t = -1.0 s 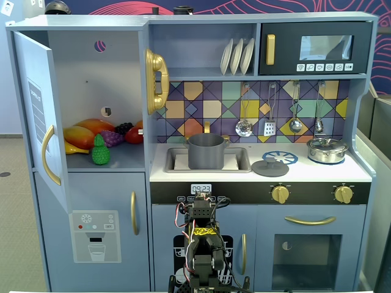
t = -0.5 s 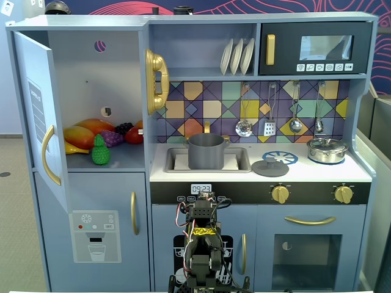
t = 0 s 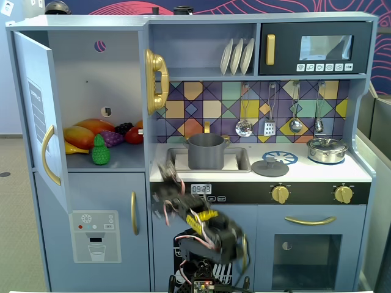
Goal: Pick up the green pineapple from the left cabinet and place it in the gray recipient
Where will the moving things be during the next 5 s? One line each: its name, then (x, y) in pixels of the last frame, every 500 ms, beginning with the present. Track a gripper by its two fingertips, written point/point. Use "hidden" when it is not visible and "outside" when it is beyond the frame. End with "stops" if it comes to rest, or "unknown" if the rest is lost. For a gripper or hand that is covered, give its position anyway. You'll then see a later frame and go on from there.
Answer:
green toy pineapple: (100, 151) (100, 151) (100, 151) (100, 151) (99, 152) (97, 152) (102, 133) (145, 114) hidden hidden hidden
black robot gripper: (158, 164)/(167, 161) (112, 164)/(131, 159) (102, 162)/(124, 156) (92, 159)/(118, 152) (89, 155)/(111, 149) (87, 155)/(106, 148) (90, 134)/(111, 128) (133, 113)/(153, 109) (163, 118)/(183, 116) (188, 131)/(206, 130) (195, 136)/(217, 137)

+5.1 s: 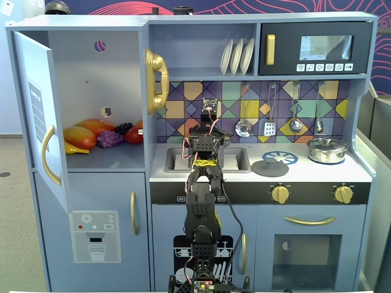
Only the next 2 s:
black robot gripper: (194, 136)/(218, 137) (195, 126)/(208, 125) (202, 198)/(205, 198) stops

